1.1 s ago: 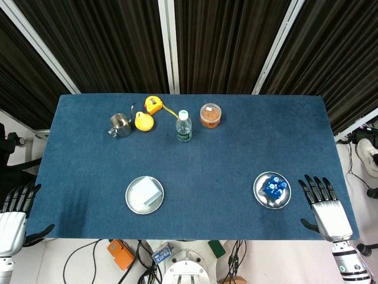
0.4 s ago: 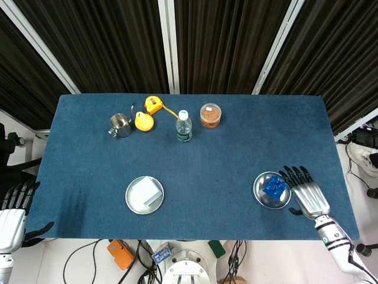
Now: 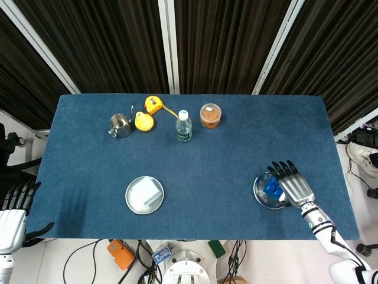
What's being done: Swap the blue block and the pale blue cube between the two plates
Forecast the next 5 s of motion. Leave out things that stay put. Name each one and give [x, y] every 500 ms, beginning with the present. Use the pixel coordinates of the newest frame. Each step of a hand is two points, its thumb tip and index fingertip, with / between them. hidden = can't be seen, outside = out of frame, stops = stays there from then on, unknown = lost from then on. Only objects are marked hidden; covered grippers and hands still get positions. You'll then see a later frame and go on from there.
blue studded block: [275, 187] [276, 189] [247, 177] [204, 177] [200, 173] stops
pale blue cube: [146, 191] [146, 191] [146, 191] [146, 191] [146, 191] [146, 191] [146, 191] [148, 191] [181, 198] [206, 222] [207, 217]
left robot hand: [54, 223]/[41, 182] [54, 222]/[40, 182] [55, 222]/[41, 182] [57, 223]/[44, 182] [70, 227]/[62, 185] [125, 227]/[133, 184] [152, 209]/[158, 172] [155, 201]/[155, 180] [184, 207]/[187, 185] [210, 233]/[216, 210] [211, 226]/[226, 189]
right robot hand: [279, 202]/[268, 167] [280, 200]/[274, 175] [254, 187]/[245, 163] [214, 187]/[201, 161] [224, 189]/[204, 156] [294, 223]/[289, 185] [303, 226]/[299, 188] [304, 225]/[301, 186] [306, 225]/[305, 185] [311, 222]/[310, 182] [311, 222]/[310, 182]

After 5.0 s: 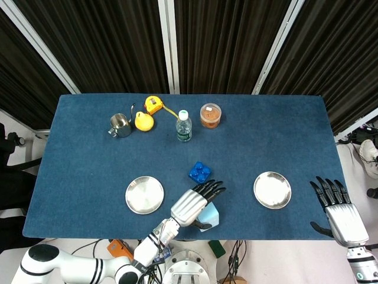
blue studded block: [200, 173] [200, 173] [200, 173] [199, 172] [171, 174] [151, 186] [146, 191] stops
pale blue cube: [207, 217] [206, 221] [206, 221] [206, 221] [206, 221] [206, 221] [206, 221] [206, 221] [206, 220] [236, 200] [269, 183]
left robot hand: [211, 226]/[226, 189] [207, 199]/[217, 159] [204, 192]/[212, 157] [202, 186]/[207, 161] [173, 189]/[177, 164] [153, 199]/[157, 175] [141, 205]/[147, 170] [113, 203]/[112, 165] [100, 199]/[96, 162] [93, 200]/[87, 162] [85, 201]/[78, 164]
right robot hand: [311, 222]/[310, 182] [312, 222]/[311, 181] [312, 221]/[313, 180] [313, 221]/[314, 180] [311, 223]/[311, 182] [308, 224]/[307, 183] [287, 226]/[278, 188] [238, 234]/[214, 201] [212, 232]/[186, 206] [238, 211]/[224, 187] [268, 195]/[260, 167]

